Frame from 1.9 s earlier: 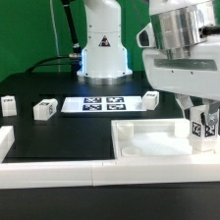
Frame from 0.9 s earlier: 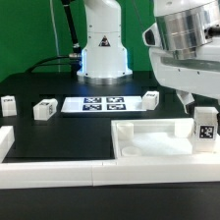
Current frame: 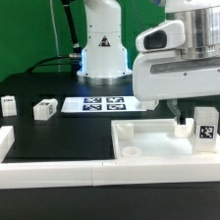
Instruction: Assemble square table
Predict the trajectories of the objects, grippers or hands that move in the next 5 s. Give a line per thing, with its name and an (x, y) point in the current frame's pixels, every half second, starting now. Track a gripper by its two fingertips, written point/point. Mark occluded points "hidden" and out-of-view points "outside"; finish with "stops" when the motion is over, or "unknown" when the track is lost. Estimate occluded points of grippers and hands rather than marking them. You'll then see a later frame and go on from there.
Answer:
gripper: (187, 124)/outside (194, 123)/(213, 123) (196, 122)/(211, 125) (201, 121)/(207, 127) (206, 120)/(207, 127) (200, 114)/outside (193, 115)/outside (190, 124)/outside (198, 124)/(218, 126) (198, 124)/(212, 129) (203, 124)/(211, 131)

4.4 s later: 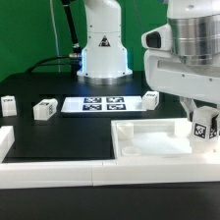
white square tabletop: (162, 142) (161, 139) (161, 137) (161, 134) (158, 140) (157, 142) stops
white table leg: (205, 132) (204, 132) (204, 132) (204, 132) (200, 132) stops
gripper: (198, 123)/(215, 128) (202, 124)/(211, 131) (206, 123)/(210, 131) (208, 123)/(207, 131) (208, 121)/(204, 135) (210, 105)/(208, 122) (212, 96)/(211, 113) (210, 93)/(213, 107) (201, 85)/(207, 97) (179, 86)/(202, 92) (172, 90)/(203, 92)

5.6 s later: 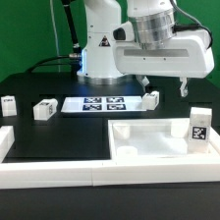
white table leg: (151, 100) (151, 100) (151, 100) (151, 100) (151, 100) (149, 100) (147, 100) (142, 94) (137, 83) (133, 76) (135, 77)
gripper: (152, 93)/(180, 95) (138, 95)/(167, 96) (133, 95)/(159, 95) (135, 89)/(159, 91) (141, 97)/(164, 100) (141, 99)/(162, 102) (147, 100)/(156, 101) (145, 99)/(155, 101) (132, 82)/(144, 81) (125, 79)/(139, 78) (128, 68)/(144, 66)

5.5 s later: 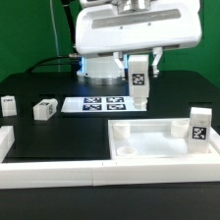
white table leg: (139, 81) (135, 93) (131, 105) (128, 115) (127, 123) (126, 130) stops
gripper: (132, 79)/(150, 78) (131, 83)/(150, 82) (120, 98)/(140, 97) (119, 114)/(138, 113) (118, 121)/(137, 120) (118, 128)/(137, 127) (112, 128)/(144, 128) (107, 128)/(149, 128) (106, 123)/(149, 122) (110, 125)/(153, 122) (100, 127)/(139, 124)

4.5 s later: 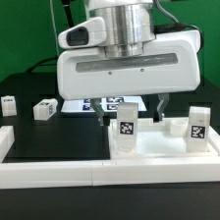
white square tabletop: (156, 141) (156, 141) (157, 141) (159, 140) (160, 141) (160, 141) (160, 141) stops
white table leg: (198, 131) (198, 131) (199, 132) (203, 131) (203, 131) stops
white table leg: (127, 130) (125, 130) (124, 130) (132, 129) (131, 131) (132, 131) stops
gripper: (110, 125)/(153, 122) (100, 127)/(139, 124) (111, 125)/(129, 126) (127, 123)/(136, 129) (126, 125)/(130, 132) (112, 125)/(146, 131) (106, 122)/(149, 121) (119, 121)/(137, 122) (119, 122)/(128, 126) (126, 120)/(127, 126) (126, 118)/(149, 127)

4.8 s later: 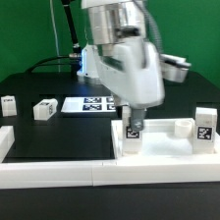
gripper: (124, 119)/(135, 128) (121, 120)/(153, 127) (113, 124)/(157, 124) (125, 124)/(144, 125) (126, 123)/(136, 127) (130, 123)/(132, 129) (122, 120)/(148, 126) (121, 125)/(161, 126) (124, 126)/(157, 125) (126, 126)/(142, 127) (133, 126)/(139, 131)

